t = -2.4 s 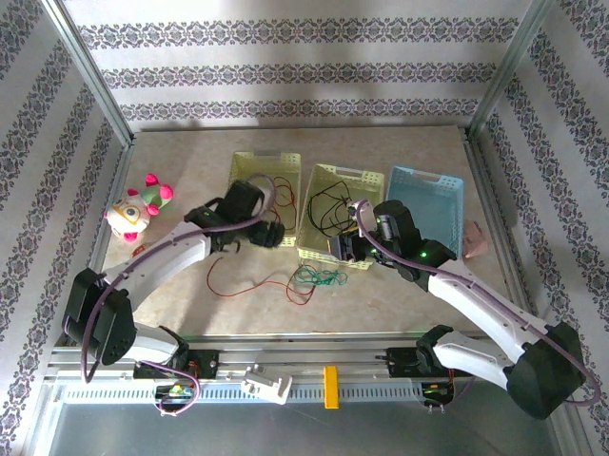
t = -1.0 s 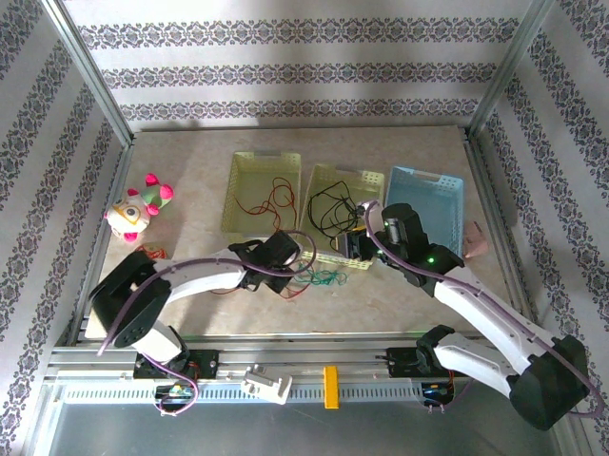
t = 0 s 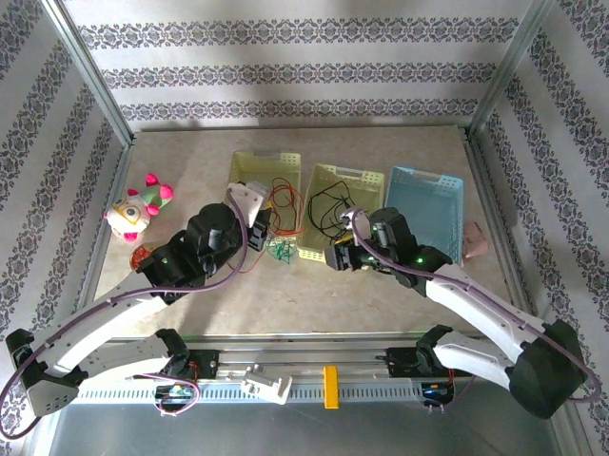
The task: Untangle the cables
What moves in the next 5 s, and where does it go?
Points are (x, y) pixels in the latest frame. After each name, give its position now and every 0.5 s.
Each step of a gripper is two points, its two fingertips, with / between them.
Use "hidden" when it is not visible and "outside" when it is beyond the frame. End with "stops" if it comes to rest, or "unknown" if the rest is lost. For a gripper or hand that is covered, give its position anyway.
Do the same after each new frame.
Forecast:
red cable: (277, 223) (283, 207) (283, 176) (264, 166) (263, 177) (258, 150) (257, 134) (258, 168) (252, 189) stops
green cable: (282, 250) (278, 271) stops
green cable: (281, 252) (276, 278) (282, 279) stops
robot's left gripper: (268, 203)/(268, 203) (263, 184)/(263, 184) (257, 144)/(257, 144) (235, 125)/(235, 125) (243, 147)/(243, 147) (217, 132)/(217, 132) (233, 110)/(233, 110) (241, 167)/(242, 167) (229, 179)/(257, 176) (236, 244)/(263, 248) (212, 162)/(233, 156)
robot's right gripper: (324, 251)/(337, 245) (324, 243)/(337, 236) (330, 237)/(344, 231) (335, 235)/(350, 229) (341, 236)/(356, 231) (341, 238)/(356, 233) (343, 237)/(358, 231) (345, 237)/(360, 232) (344, 238)/(359, 233) (331, 248)/(346, 241) (331, 244)/(346, 237)

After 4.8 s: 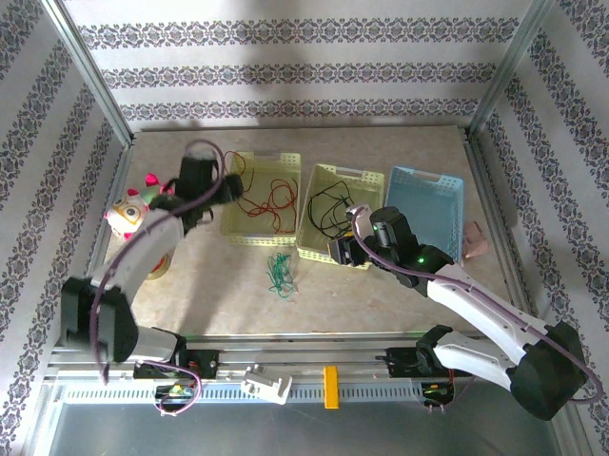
red cable: (250, 187) (250, 187) (256, 192) (264, 198) stops
green cable: (280, 272) (280, 272) (280, 272) (280, 272) (280, 272) (280, 272) (280, 272) (283, 270) (286, 268) (291, 261) (296, 251)
green cable: (282, 279) (282, 279) (282, 279) (282, 279) (282, 279) (282, 279) (282, 279) (284, 276) (286, 273) (290, 267) (293, 259)
robot's left gripper: (212, 190)/(236, 185) (222, 169)/(238, 165) (230, 169)/(230, 169) (263, 190)/(263, 190) (258, 185)/(272, 184) (256, 193)/(279, 197) (268, 261)/(287, 268) (266, 278)/(281, 284) (273, 288)/(273, 288) (284, 277)/(284, 277) (283, 273)/(283, 273)
robot's right gripper: (330, 244)/(345, 238) (334, 242)/(349, 235) (336, 242)/(351, 235) (336, 243)/(351, 237) (336, 243)/(351, 237) (342, 237)/(358, 232) (337, 241)/(353, 236) (338, 240)/(353, 235) (336, 243)/(351, 238) (306, 262)/(316, 253) (300, 263)/(309, 256)

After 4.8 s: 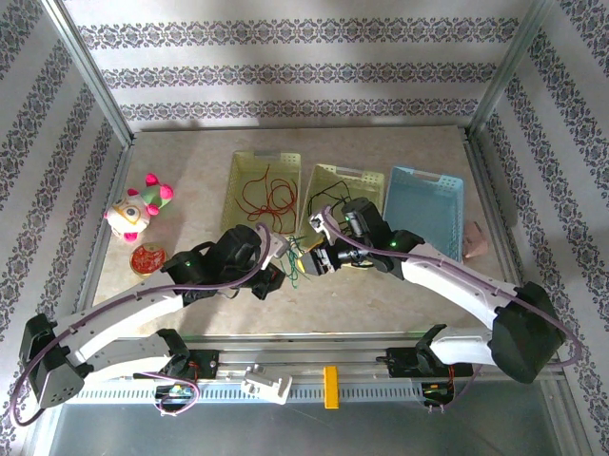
green cable: (295, 255) (297, 246) (306, 246) (328, 241) (348, 236) (370, 238) (385, 248) (339, 265) (332, 257) (335, 245) (335, 242)
green cable: (293, 262) (293, 254) (299, 253) (313, 249) (324, 252) (329, 254) (322, 269) (303, 283) (298, 287) (302, 282) (305, 281)
robot's left gripper: (284, 277)/(284, 277) (284, 268)/(284, 268) (274, 274)/(274, 274) (264, 271)/(264, 271) (265, 275)/(265, 275) (276, 274)/(276, 274) (287, 277)/(287, 277) (272, 295)/(272, 295) (264, 279)/(280, 294) (258, 267)/(276, 281) (275, 271)/(291, 282)
robot's right gripper: (298, 263)/(307, 255) (303, 261)/(305, 260) (318, 252)/(319, 251) (346, 235)/(346, 235) (378, 230)/(379, 230) (413, 230)/(414, 230) (429, 238)/(429, 239) (376, 252)/(377, 252) (374, 243)/(374, 243) (384, 224)/(384, 224) (382, 225)/(382, 225)

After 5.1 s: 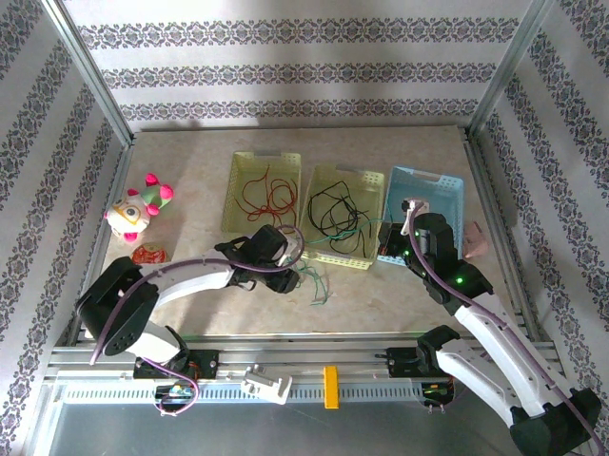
green cable: (335, 242) (338, 241) (347, 220) (365, 235) (352, 226) (328, 227) (346, 226) (342, 227) (341, 229) (349, 229) (357, 231)
green cable: (305, 281) (302, 285) (275, 253) (272, 264) (277, 264) (279, 254) (289, 264) (291, 267) (290, 270) stops
robot's left gripper: (277, 270)/(292, 280) (279, 277)/(281, 278) (256, 255)/(256, 255) (244, 250)/(244, 250) (251, 253)/(251, 253) (269, 259)/(269, 259) (276, 263)/(276, 263) (279, 267)/(279, 267) (278, 267)/(278, 267) (276, 266)/(276, 266) (270, 269)/(270, 269)
robot's right gripper: (382, 225)/(382, 225) (386, 223)/(387, 223) (412, 221)/(413, 221) (439, 230)/(439, 231) (424, 224)/(425, 224) (376, 225)/(377, 225) (415, 215)/(415, 215) (393, 217)/(393, 217) (385, 218)/(386, 218) (399, 219)/(400, 220) (407, 221)/(407, 221)

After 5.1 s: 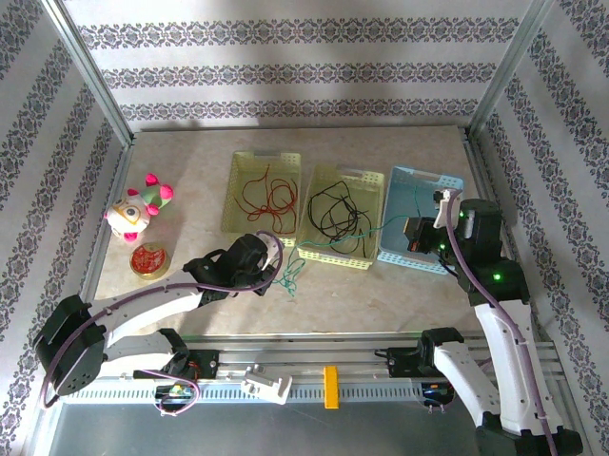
green cable: (359, 232) (359, 234) (355, 227) (384, 208) (427, 193) (424, 203) (414, 210) (409, 220) (403, 228) (404, 230) (408, 232)
robot's right gripper: (408, 222)/(408, 222) (402, 227)/(402, 227) (403, 218)/(403, 218) (403, 205)/(403, 205) (478, 203)/(478, 203) (477, 222)/(477, 223) (454, 246)/(454, 246) (448, 224)/(465, 237) (423, 227)/(440, 238) (414, 231)/(430, 241) (421, 216)/(450, 230)

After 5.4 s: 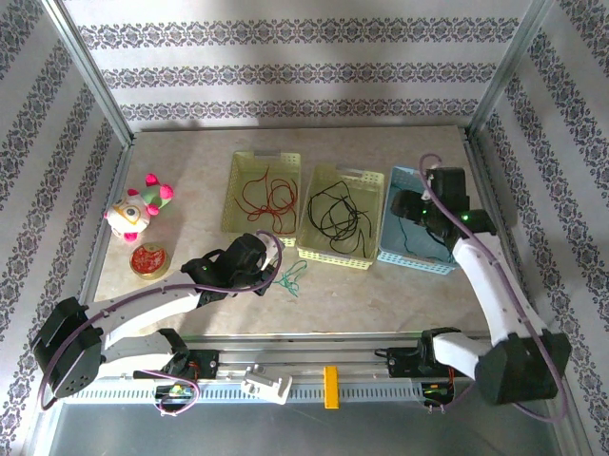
green cable: (289, 276) (291, 279) (294, 274) (315, 257) (335, 234) (331, 212) (328, 207) (334, 205) (340, 205) (343, 203) (337, 200)
robot's left gripper: (271, 268)/(271, 268) (273, 266)/(273, 266) (273, 264)/(273, 264) (263, 254)/(263, 254) (260, 245)/(273, 251) (282, 227)/(304, 241) (325, 219)/(341, 234) (347, 221)/(347, 221) (347, 221)/(347, 221) (340, 215)/(340, 215) (298, 196)/(298, 196)
robot's right gripper: (399, 203)/(425, 211) (303, 273)/(316, 265) (299, 269)/(301, 268) (340, 239)/(340, 239) (361, 222)/(361, 222) (359, 200)/(359, 200) (353, 200)/(354, 200) (353, 201)/(353, 201) (362, 204)/(362, 204) (406, 213)/(406, 214) (441, 212)/(441, 212)

